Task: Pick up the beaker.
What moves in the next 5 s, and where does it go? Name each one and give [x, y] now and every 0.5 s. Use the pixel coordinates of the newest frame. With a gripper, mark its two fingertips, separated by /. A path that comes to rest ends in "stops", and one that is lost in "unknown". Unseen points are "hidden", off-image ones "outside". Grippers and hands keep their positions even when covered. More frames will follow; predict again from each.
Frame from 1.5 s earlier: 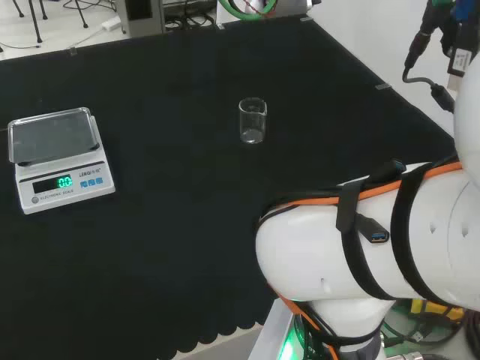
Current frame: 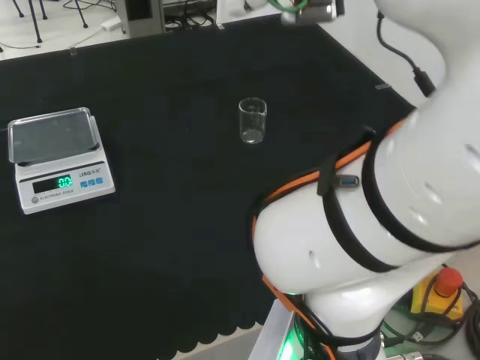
clear glass beaker: [253, 120] [253, 120] [253, 120] [253, 120] [253, 120] [253, 120] [253, 120] [250, 120] [246, 119] [244, 115] [237, 98]
robot gripper: outside [248, 59]/[271, 11] [240, 72]/[262, 25] [227, 96]/[244, 48] [226, 111]/[241, 66] [237, 110]/[250, 68] [240, 116]/[251, 79] [239, 121]/[249, 88] [239, 125]/[248, 97] [237, 123]/[246, 97] [231, 106]/[239, 79]

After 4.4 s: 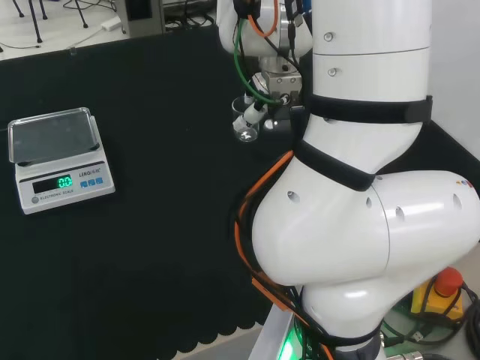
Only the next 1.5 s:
clear glass beaker: [245, 119] [239, 102] [215, 85] [185, 76]
robot gripper: [239, 126]/[247, 101] [232, 110]/[240, 82] [208, 94]/[215, 63] [179, 85]/[183, 52]

